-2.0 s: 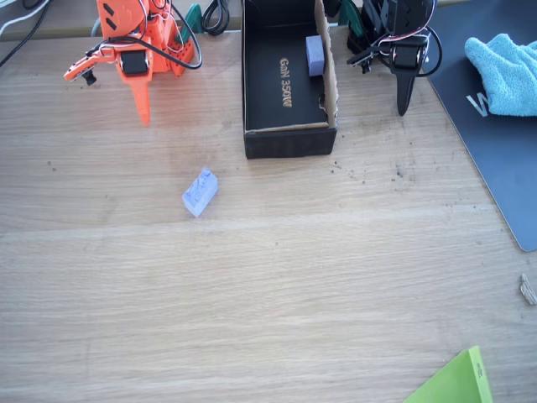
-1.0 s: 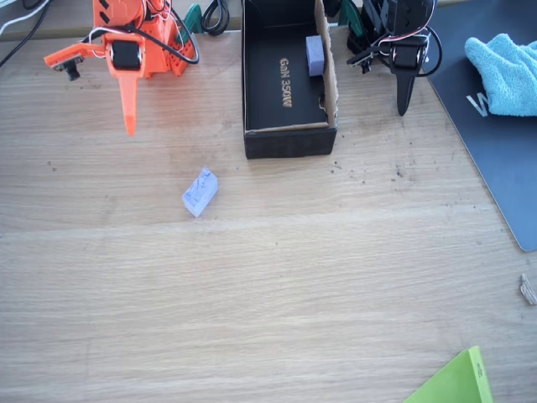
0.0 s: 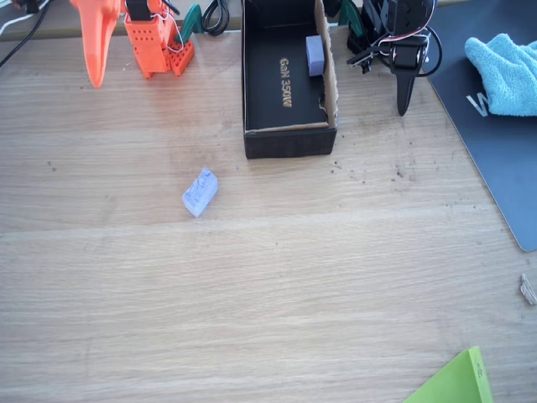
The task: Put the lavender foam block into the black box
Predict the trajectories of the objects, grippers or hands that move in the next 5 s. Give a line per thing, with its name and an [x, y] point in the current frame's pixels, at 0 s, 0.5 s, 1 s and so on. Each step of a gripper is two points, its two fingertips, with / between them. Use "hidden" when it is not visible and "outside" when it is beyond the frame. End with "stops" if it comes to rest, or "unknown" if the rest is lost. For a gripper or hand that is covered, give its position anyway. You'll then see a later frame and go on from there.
left gripper: [96, 86]/[98, 83] [91, 100]/[94, 96] [111, 101]/[114, 97] [171, 83]/[171, 80] [192, 72]/[191, 69] [193, 68]/[191, 65] [183, 76]/[182, 72] [187, 90]/[185, 85] [193, 107]/[190, 100] [201, 123]/[189, 96] [199, 139]/[187, 106]

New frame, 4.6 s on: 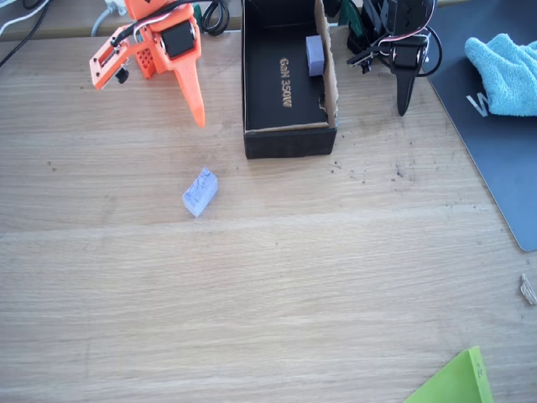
left gripper: [202, 127]/[189, 96] [199, 141]/[186, 108] [199, 149]/[186, 116] [205, 147]/[188, 115] [210, 147]/[190, 118] [209, 161]/[190, 130] [207, 176]/[190, 143] [207, 190]/[191, 158] [210, 201]/[194, 169] [209, 213]/[195, 181] [202, 211]/[194, 187]

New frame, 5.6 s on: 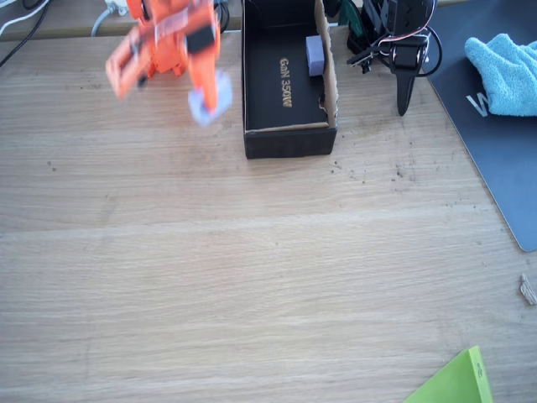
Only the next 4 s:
lavender foam block: [210, 97] [268, 37] [277, 49] [272, 71] [268, 74] stops
left gripper: [211, 110]/[203, 91] [275, 47]/[258, 31] [294, 26]/[268, 14] [294, 26]/[270, 19] [222, 51]/[212, 46] [131, 86]/[132, 80] [130, 103]/[131, 97] [135, 121]/[135, 115] [140, 127]/[140, 122]

